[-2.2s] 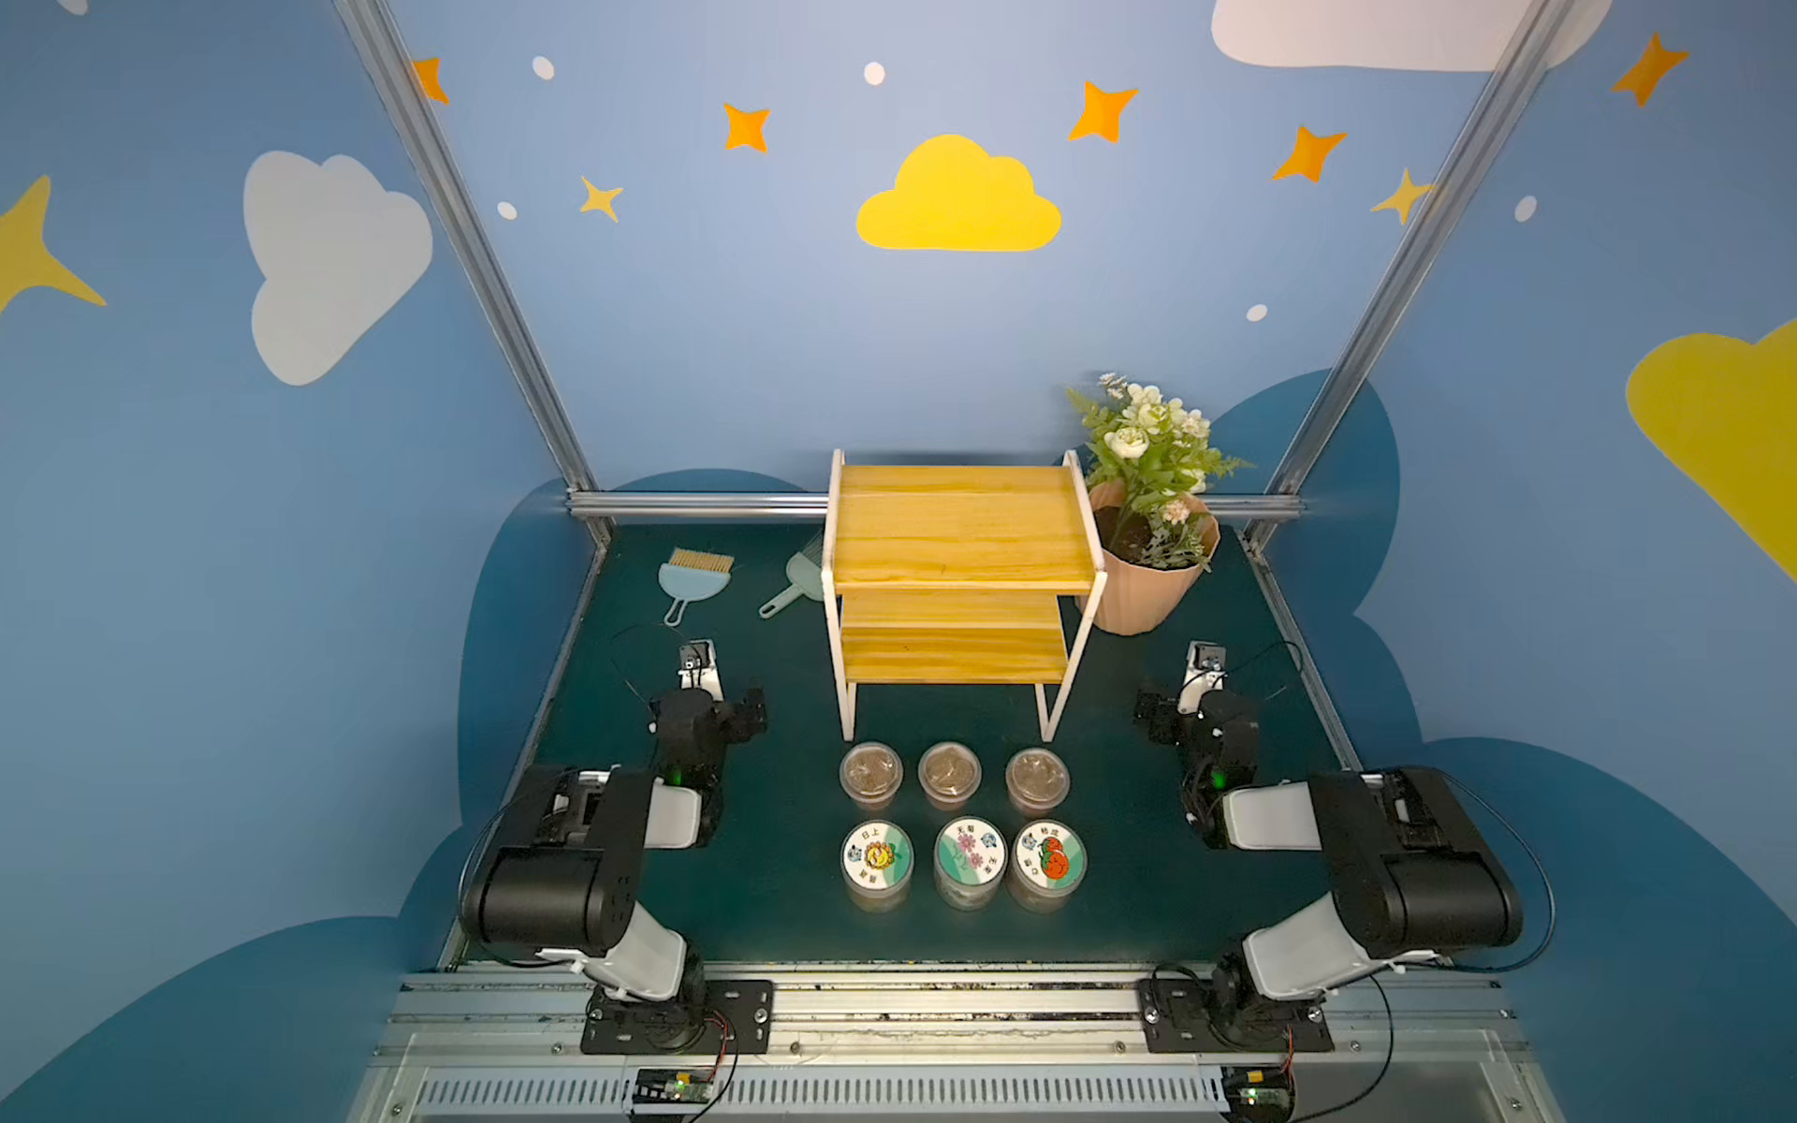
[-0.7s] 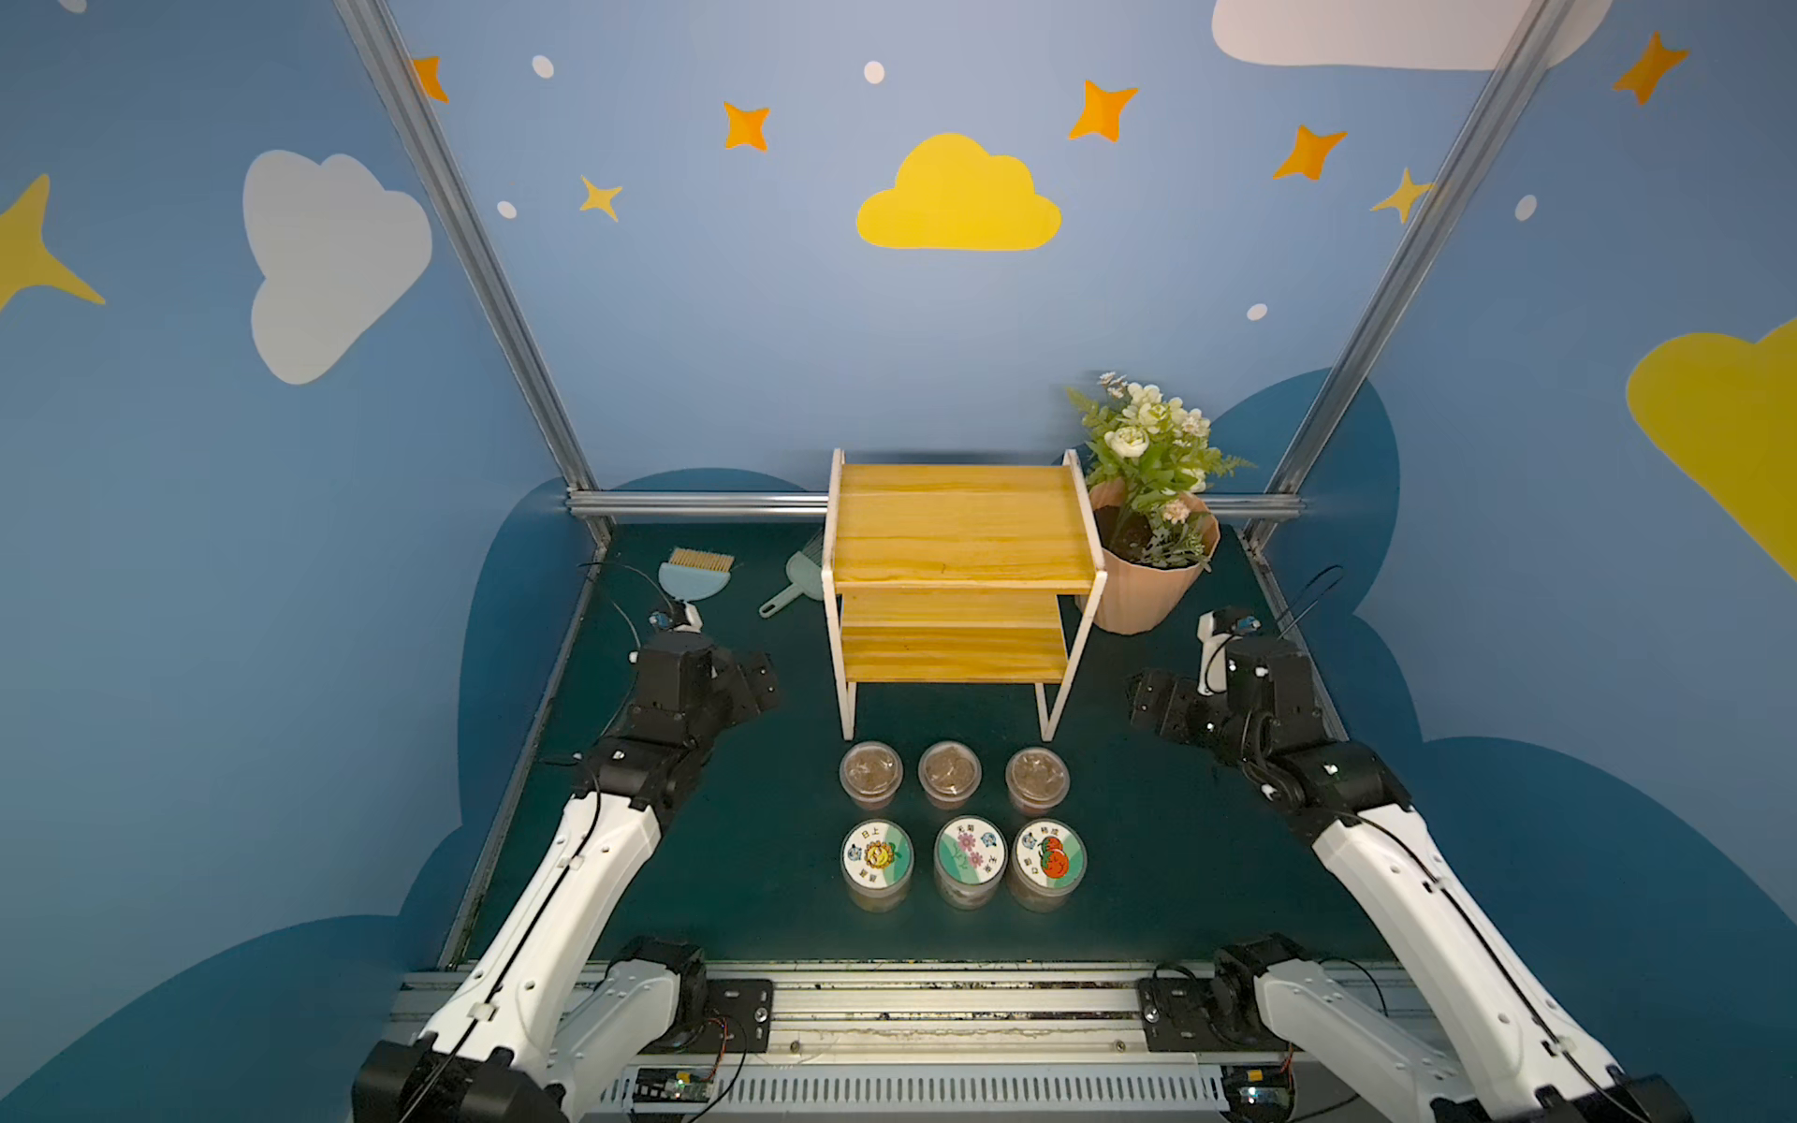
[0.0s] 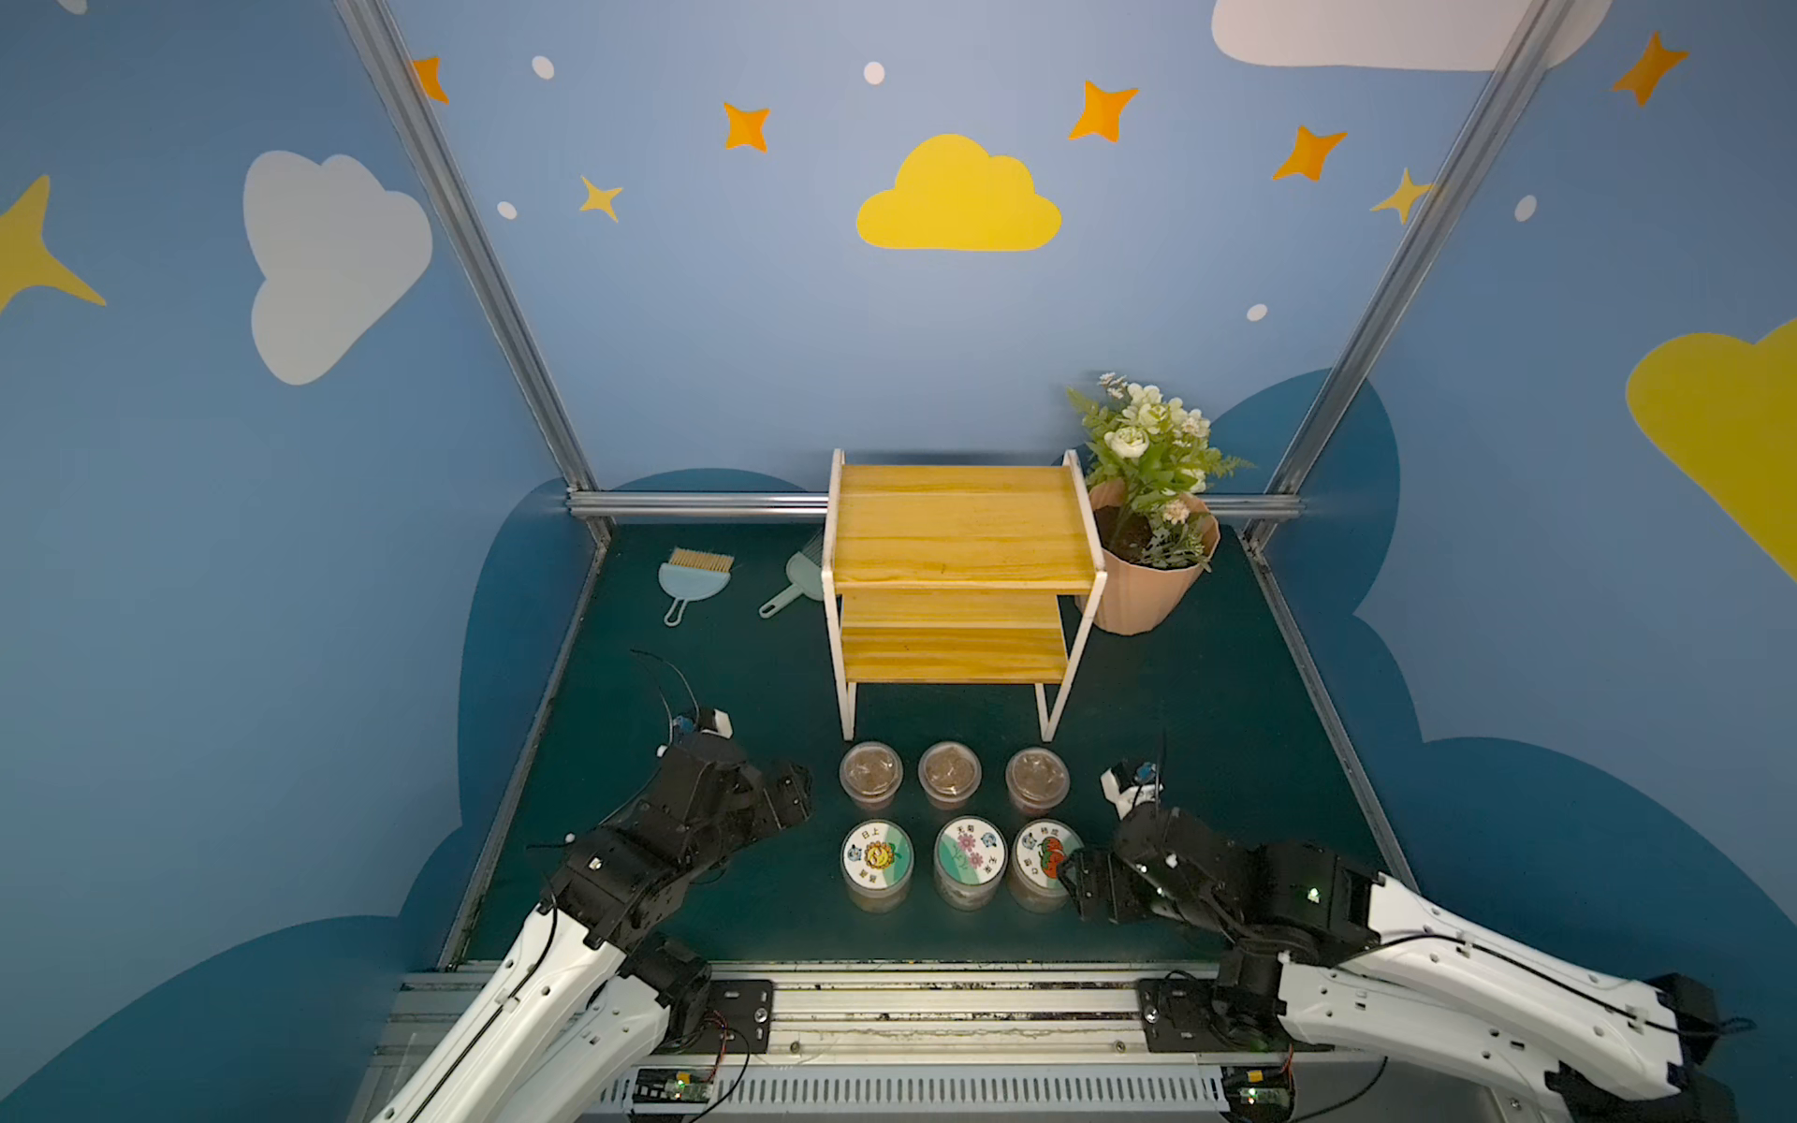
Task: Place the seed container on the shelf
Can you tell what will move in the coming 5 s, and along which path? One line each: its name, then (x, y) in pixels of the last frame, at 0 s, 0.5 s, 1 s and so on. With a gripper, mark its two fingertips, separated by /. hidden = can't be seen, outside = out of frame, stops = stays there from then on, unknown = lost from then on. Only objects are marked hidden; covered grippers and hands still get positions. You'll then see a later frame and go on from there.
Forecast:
seed jar with tomato lid: (1047, 865) (1047, 865) (1047, 865) (1049, 861) (1051, 856) (1053, 853) (1056, 852) (1059, 851) (1064, 850) (1068, 841) (1066, 798)
left gripper: (677, 727)/(730, 722) (684, 728)/(738, 724) (694, 726)/(747, 721) (698, 724)/(751, 720) (700, 724)/(753, 722) (702, 724)/(755, 721) (700, 718)/(754, 714) (698, 711)/(753, 707) (696, 702)/(753, 696) (695, 680)/(753, 675) (708, 628)/(773, 622)
right gripper: (1106, 783)/(1160, 778) (1073, 836)/(1134, 830) (1051, 852)/(1117, 841) (1034, 861)/(1104, 843) (1023, 868)/(1095, 845) (1020, 867)/(1090, 845) (1023, 866)/(1092, 845) (1026, 865)/(1094, 845) (1031, 864)/(1098, 845) (1033, 856)/(1103, 839) (1029, 815)/(1103, 798)

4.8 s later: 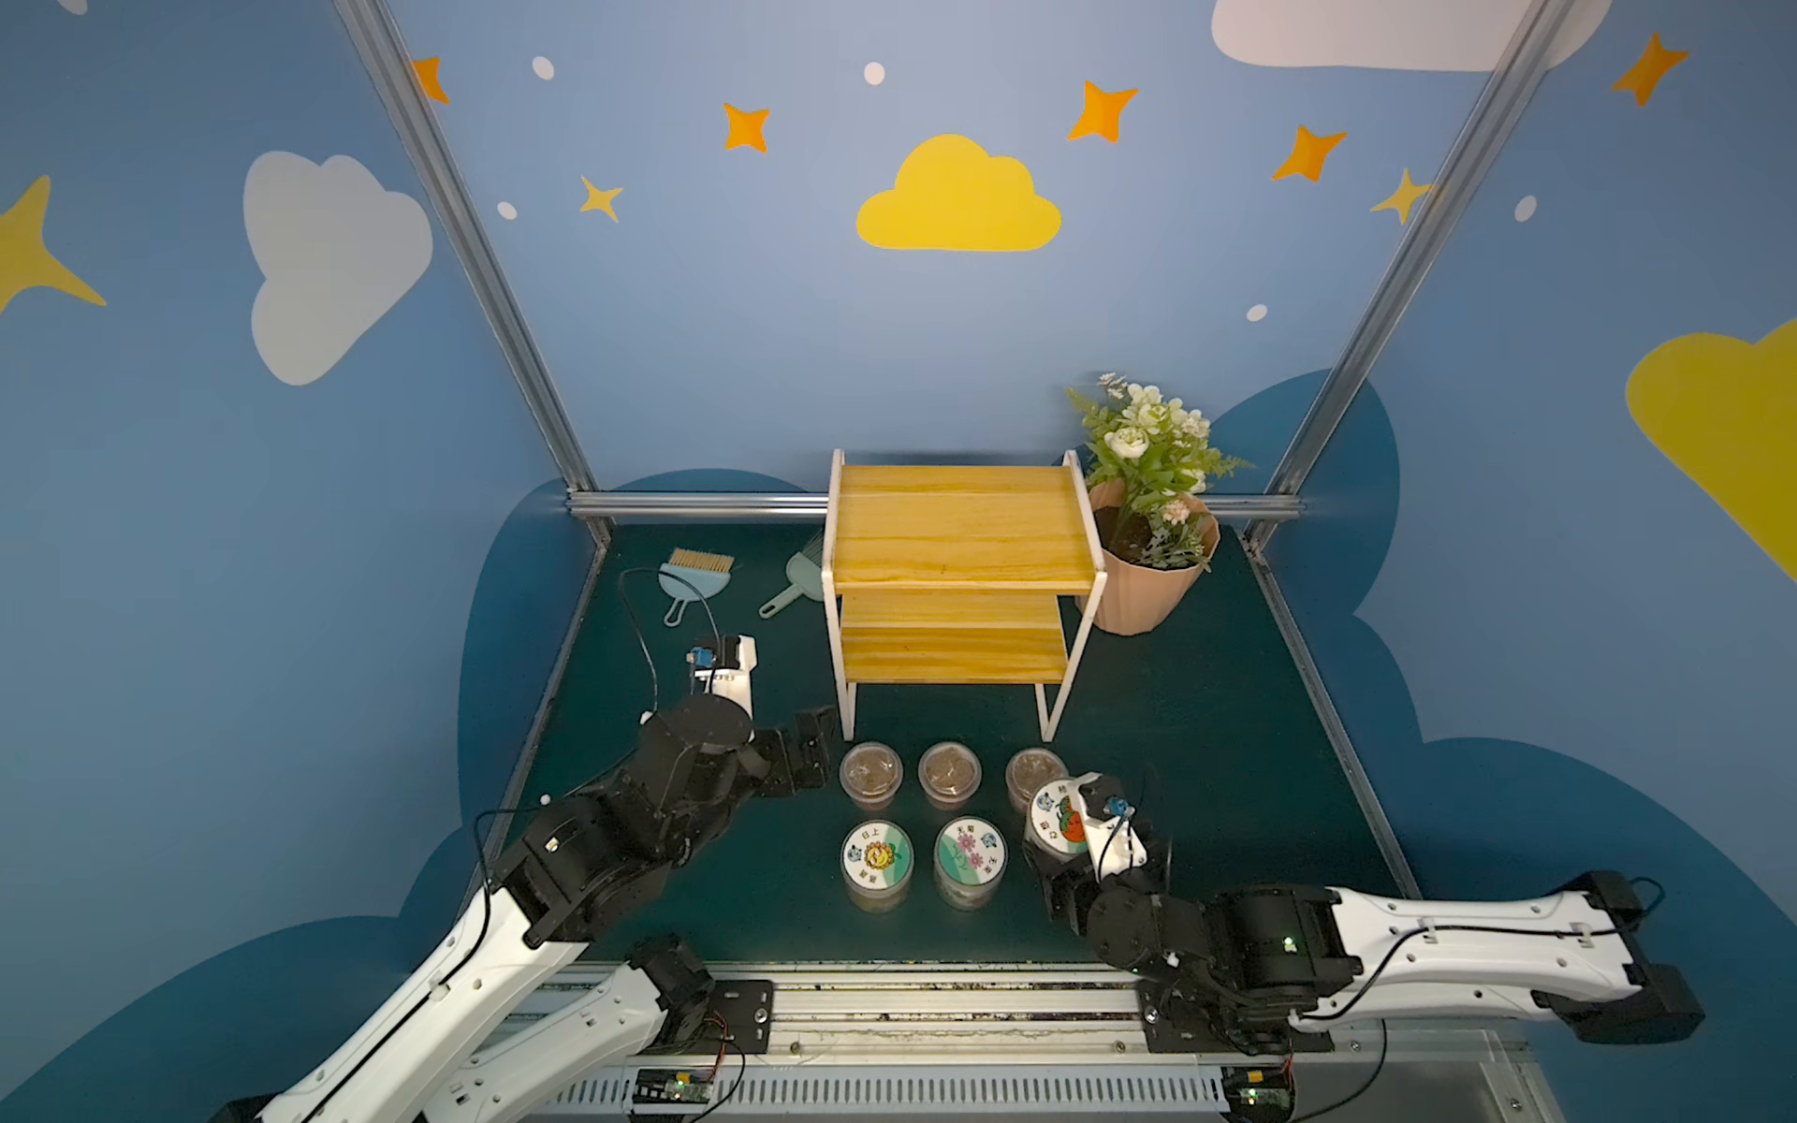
seed jar with tomato lid: (1064, 828) (1070, 738) (1068, 610) (1072, 537) (1052, 518) stops
left gripper: (693, 660)/(755, 654) (738, 564)/(809, 559) (755, 534)/(825, 531) (722, 559)/(792, 556) (709, 572)/(777, 567) (702, 573)/(770, 570) (702, 575)/(769, 572) (682, 573)/(749, 573) (672, 602)/(735, 600) (662, 692)/(719, 687) (664, 728)/(718, 722)
right gripper: (1028, 845)/(1101, 828) (1030, 755)/(1109, 738) (1028, 622)/(1107, 610) (1034, 548)/(1109, 535) (1018, 529)/(1089, 515) (1014, 528)/(1084, 514) (1011, 525)/(1084, 511) (1018, 523)/(1097, 506) (1075, 538)/(1161, 528) (1044, 748)/(1116, 738) (1009, 836)/(1076, 823)

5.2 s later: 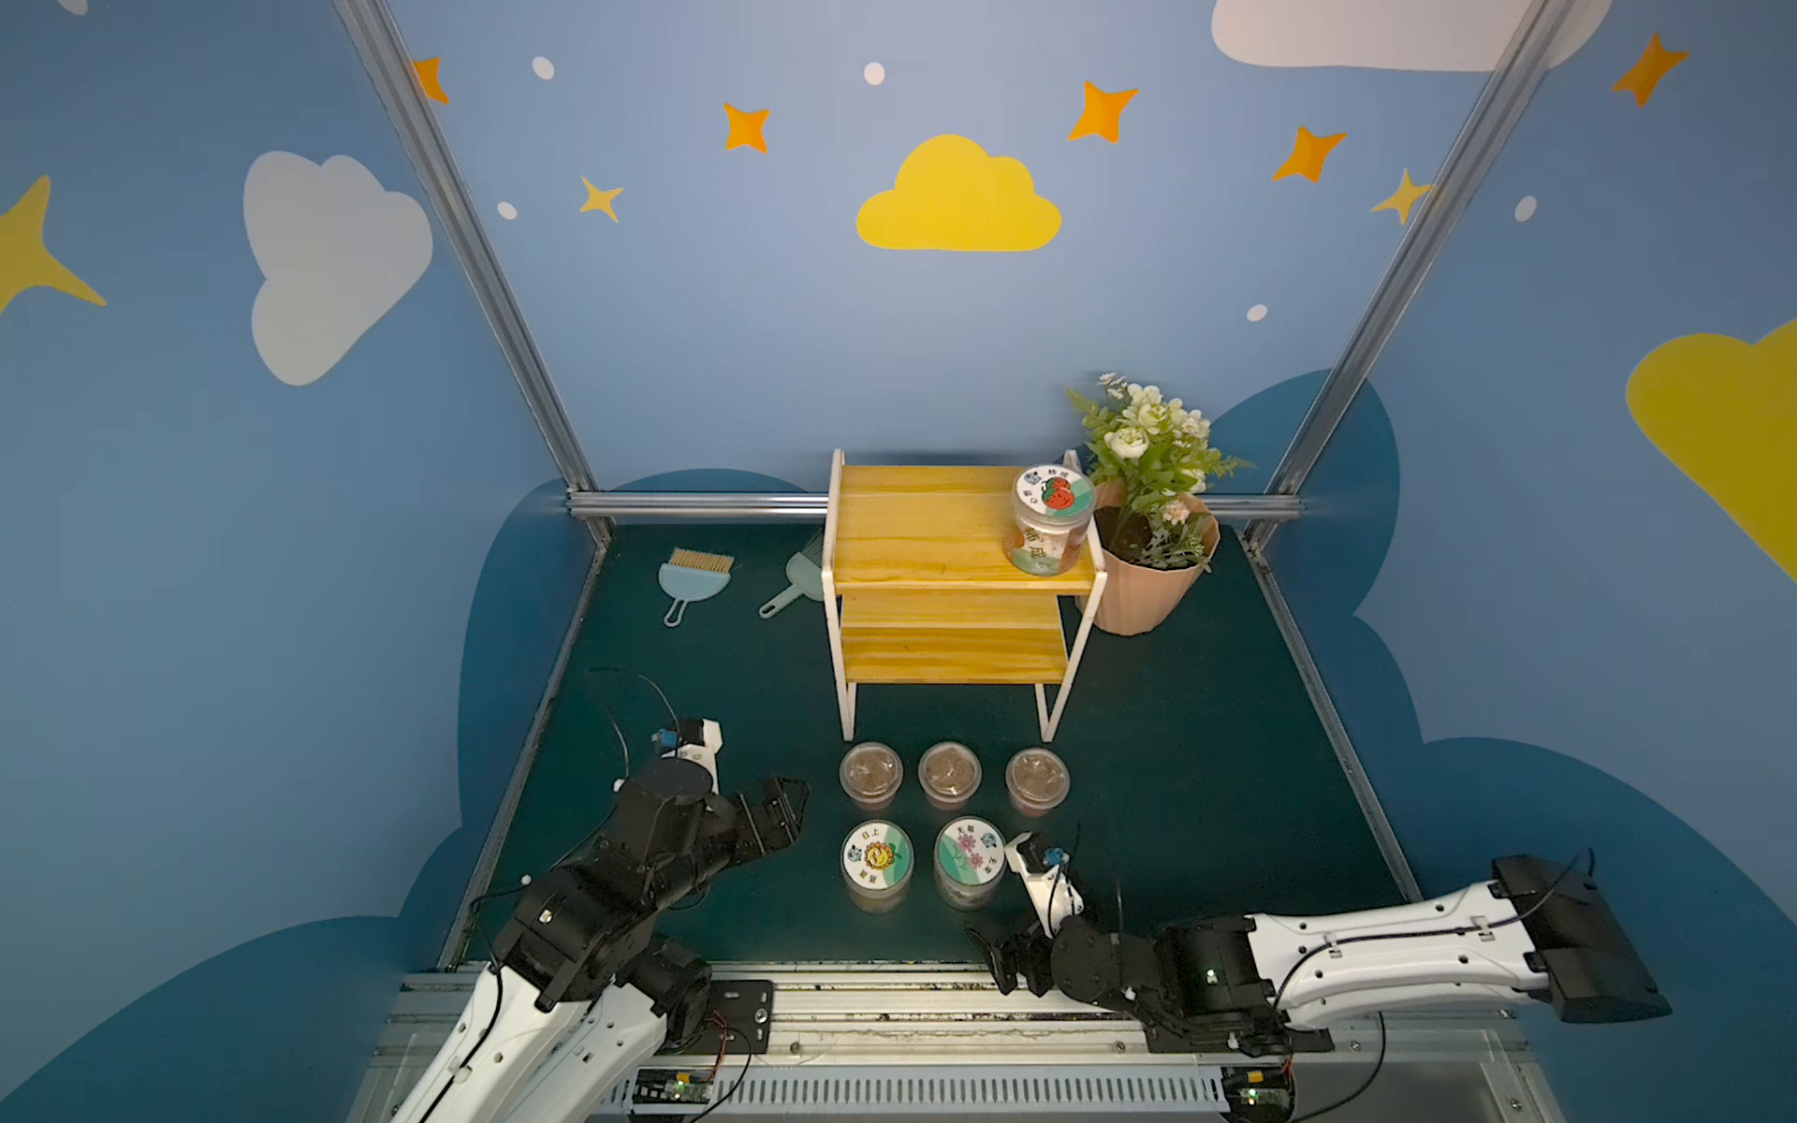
seed jar with pink flower lid: (969, 862) (969, 862) (968, 861) (964, 857) (963, 852) (964, 847) (968, 856) (978, 843) (977, 760) (974, 660) (970, 567)
left gripper: (665, 736)/(719, 730) (680, 735)/(733, 729) (687, 730)/(741, 724) (693, 730)/(746, 724) (691, 729)/(744, 723) (688, 726)/(741, 720) (686, 720)/(739, 714) (690, 685)/(747, 677) (700, 623)/(762, 616) (712, 557)/(777, 550) (708, 508)/(775, 504)
right gripper: (997, 853)/(1064, 839) (965, 868)/(1034, 842) (942, 876)/(1009, 846) (933, 874)/(999, 848) (932, 869)/(997, 844) (933, 864)/(998, 838) (937, 871)/(1002, 848) (945, 860)/(1014, 837) (942, 776)/(1015, 755) (936, 675)/(1014, 657) (931, 580)/(1011, 564)

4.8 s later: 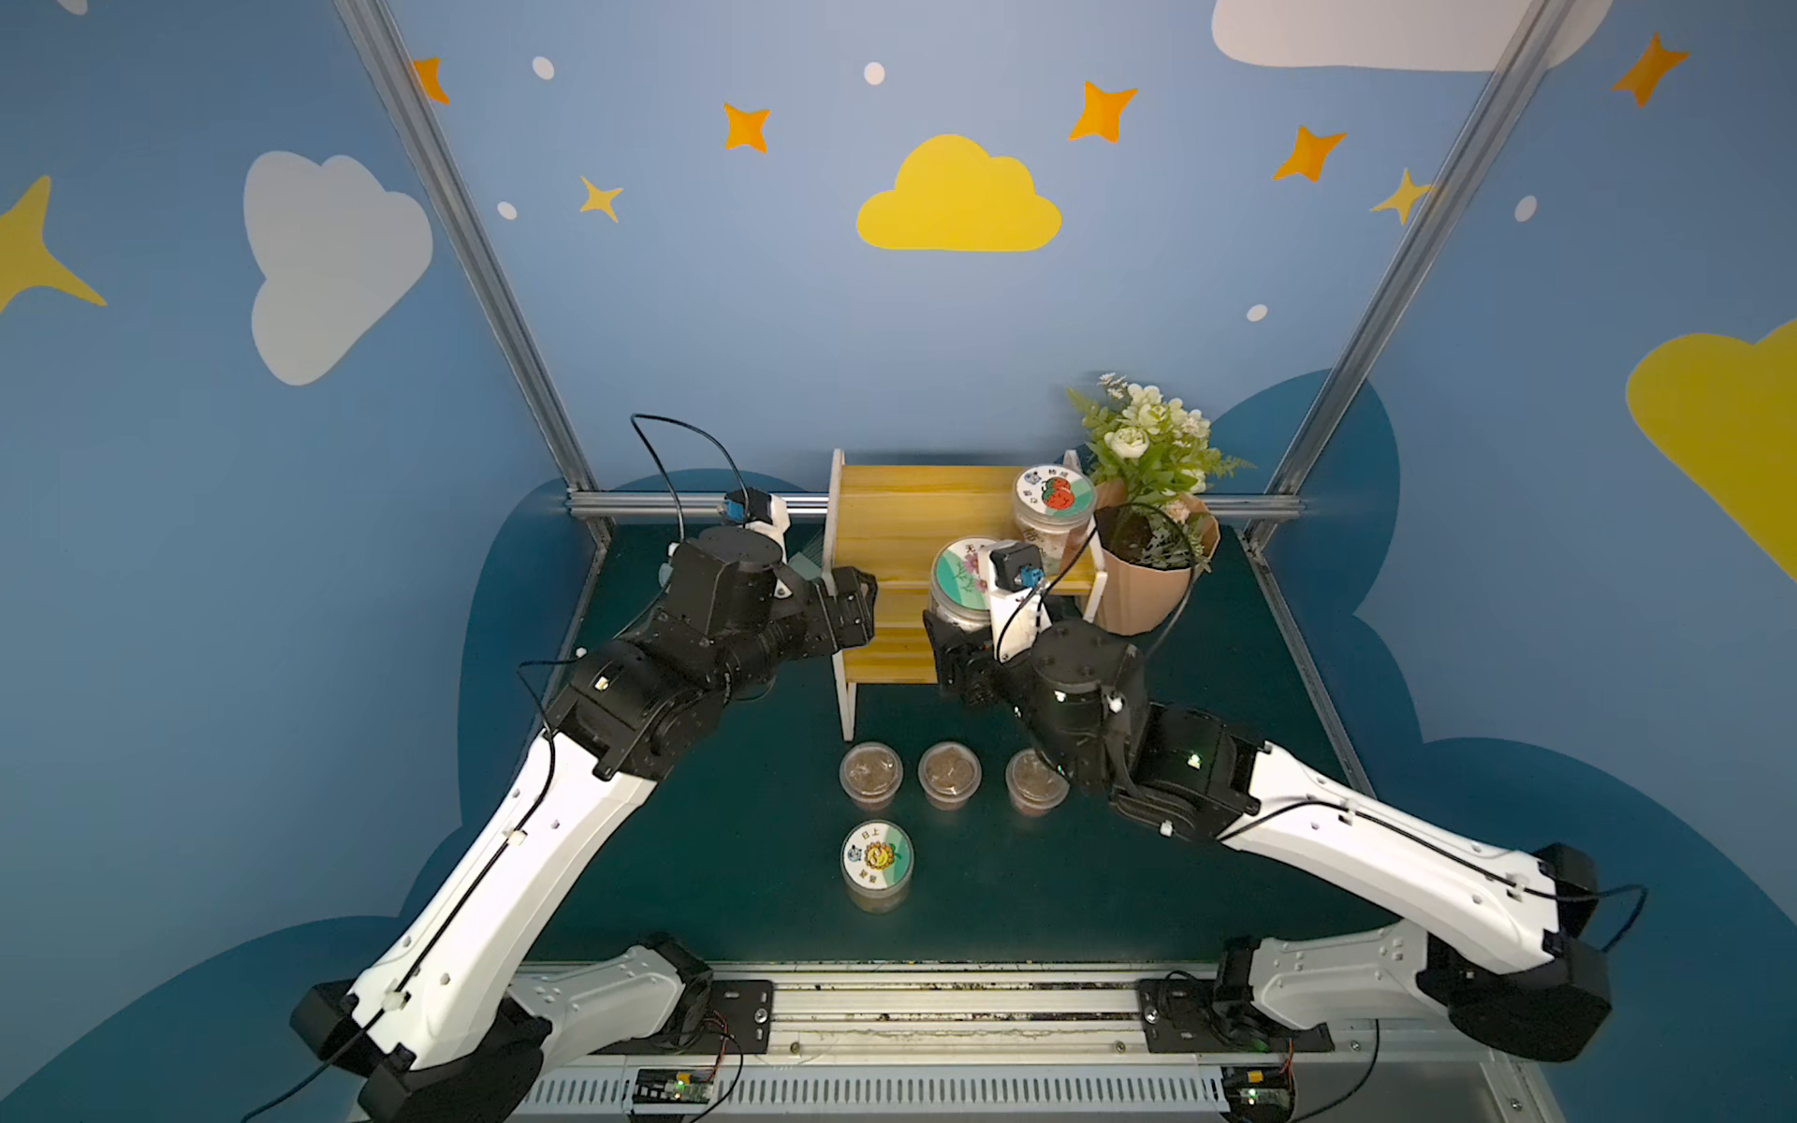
seed jar with pink flower lid: (971, 601) (970, 531) (974, 522) (973, 523) (978, 527) (968, 520) (952, 512) (954, 516) (956, 511) (959, 501) (960, 497)
left gripper: (719, 517)/(786, 511) (697, 500)/(764, 497) (696, 505)/(764, 503) (684, 535)/(751, 532) (678, 564)/(746, 564) (674, 573)/(741, 573) (673, 576)/(740, 576) (671, 593)/(736, 593) (675, 618)/(738, 618) (682, 652)/(742, 652) (685, 677)/(744, 677)
right gripper: (932, 615)/(1014, 598) (931, 542)/(1009, 528) (937, 533)/(1013, 519) (937, 534)/(1013, 521) (942, 535)/(1018, 524) (931, 528)/(1007, 517) (916, 518)/(994, 502) (918, 509)/(1006, 488) (917, 497)/(1005, 478) (901, 487)/(980, 474) (924, 500)/(1002, 491)

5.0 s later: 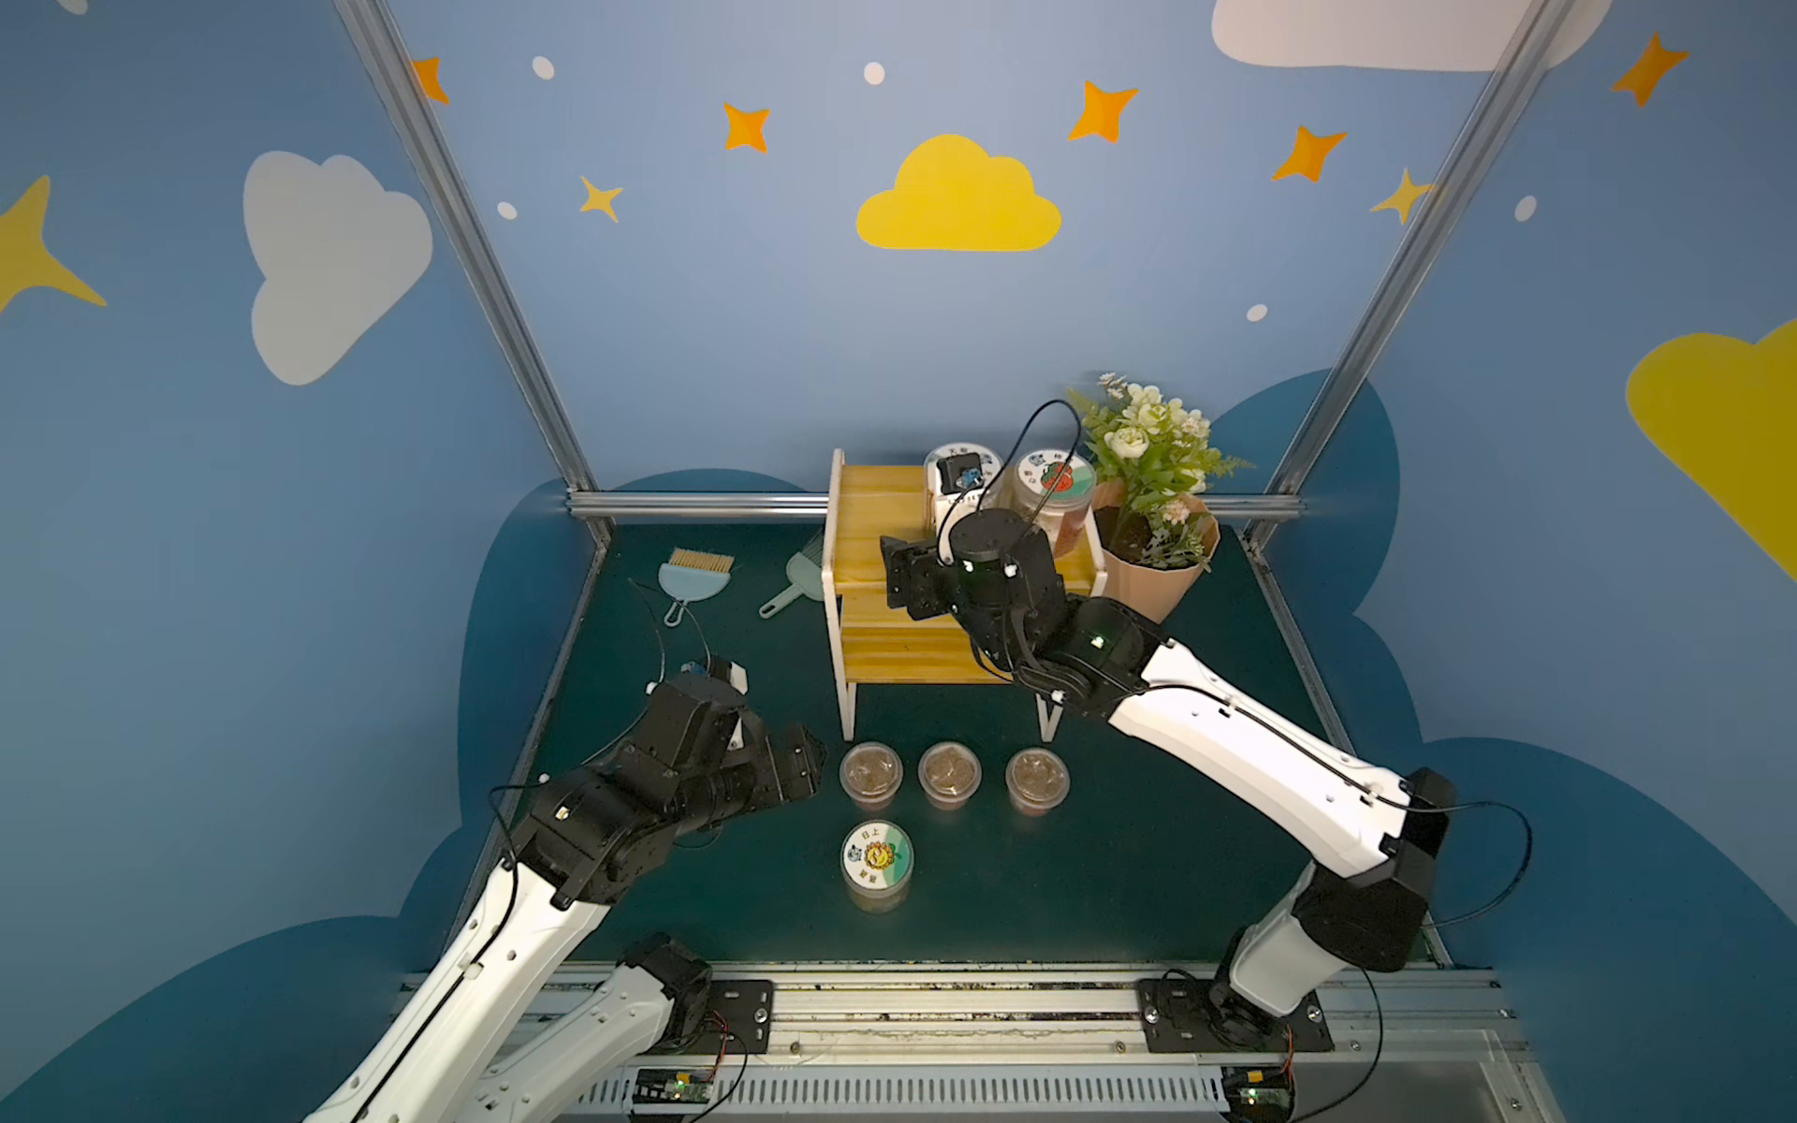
left gripper: (685, 677)/(744, 677) (717, 736)/(774, 737) (765, 793)/(823, 799) (813, 833)/(875, 848) (811, 843)/(874, 862) (825, 846)/(893, 869) (840, 846)/(907, 874) (856, 837)/(921, 862) (851, 834)/(918, 856) stops
right gripper: (924, 500)/(1002, 491) (991, 594)/(1066, 587) (1028, 694)/(1097, 686) (1006, 776)/(1067, 761) (991, 789)/(1050, 772) (976, 788)/(1034, 771) (971, 785)/(1027, 766) (966, 780)/(1022, 764) (1000, 778)/(1056, 764) stops

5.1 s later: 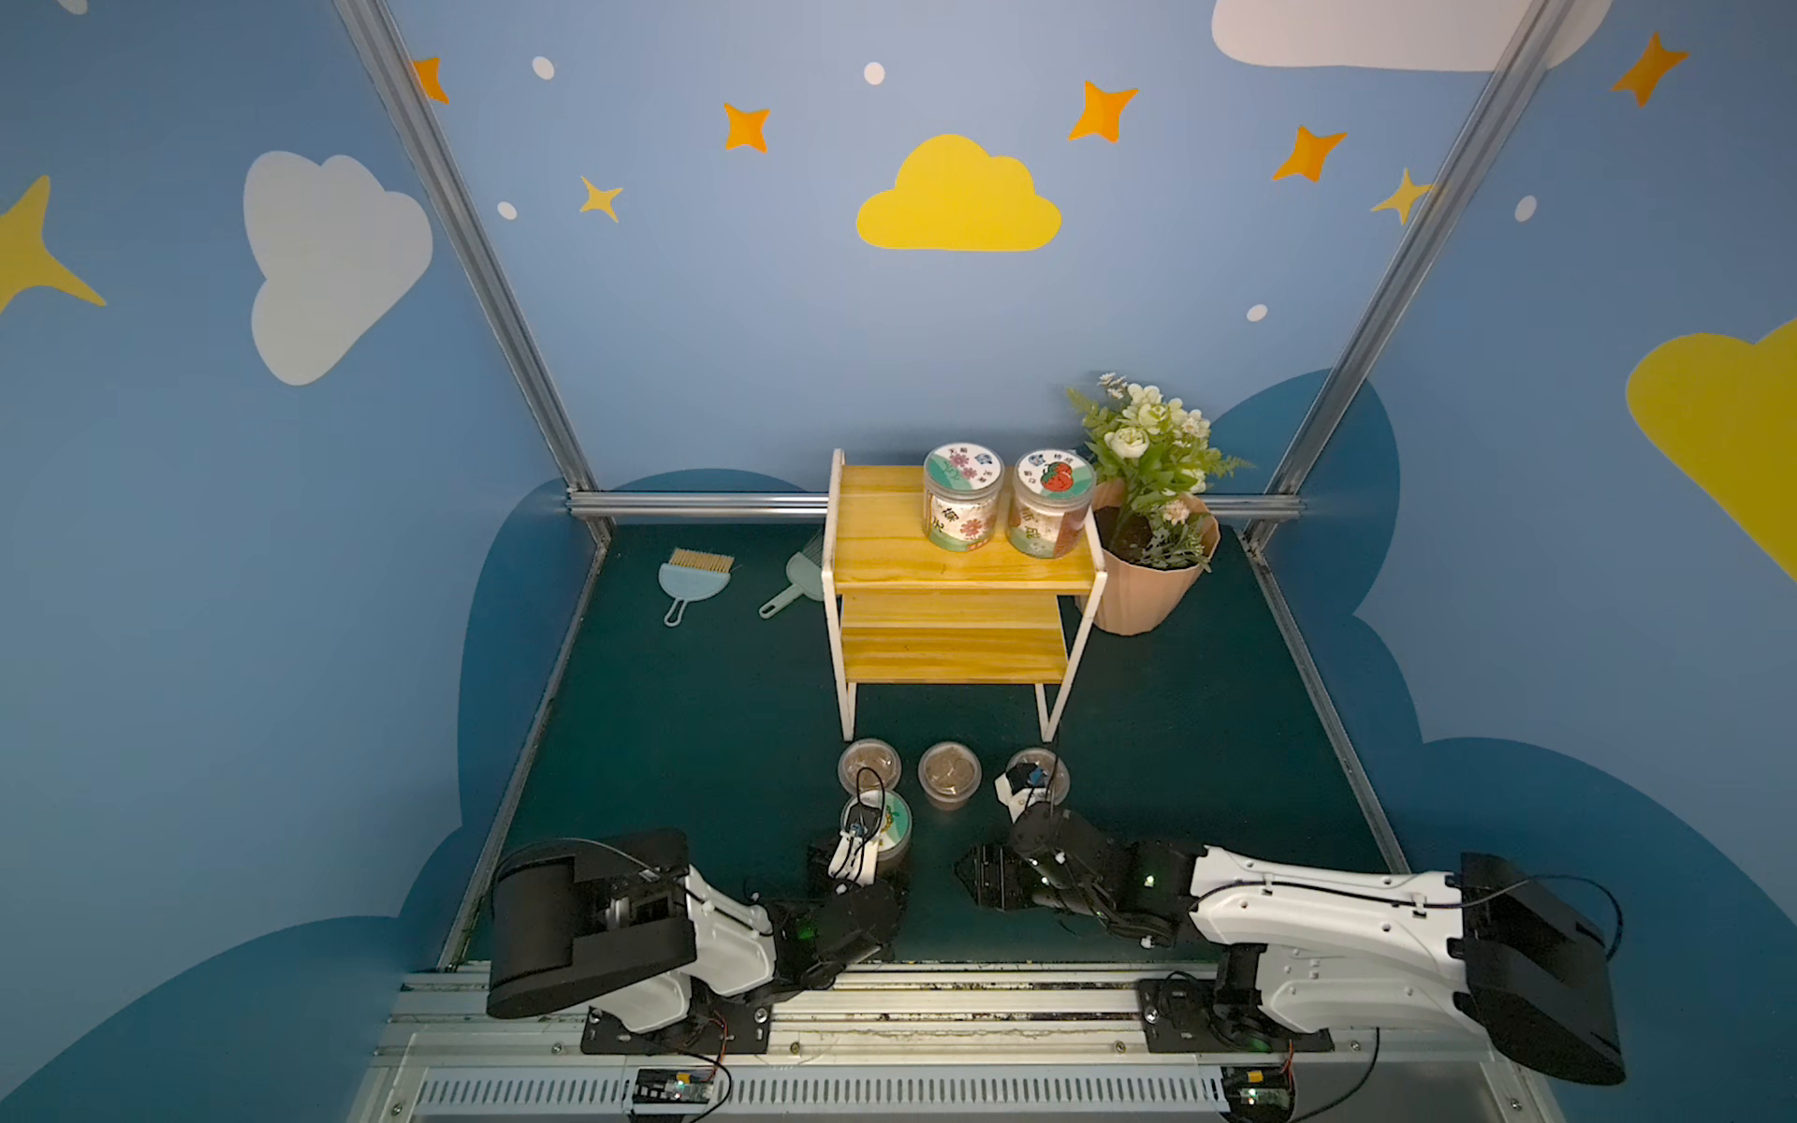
seed jar with sunflower lid: (876, 834) (879, 833) (870, 829) (865, 806) (864, 750) (868, 671) (875, 606) (873, 551) (873, 524) (883, 515) (890, 511)
left gripper: (842, 831)/(910, 851) (845, 830)/(912, 849) (835, 828)/(905, 846) (827, 807)/(903, 824) (824, 751)/(903, 769) (828, 670)/(907, 690) (836, 603)/(914, 622) (834, 548)/(912, 565) (837, 521)/(910, 538) (846, 512)/(919, 529) (854, 508)/(927, 525)

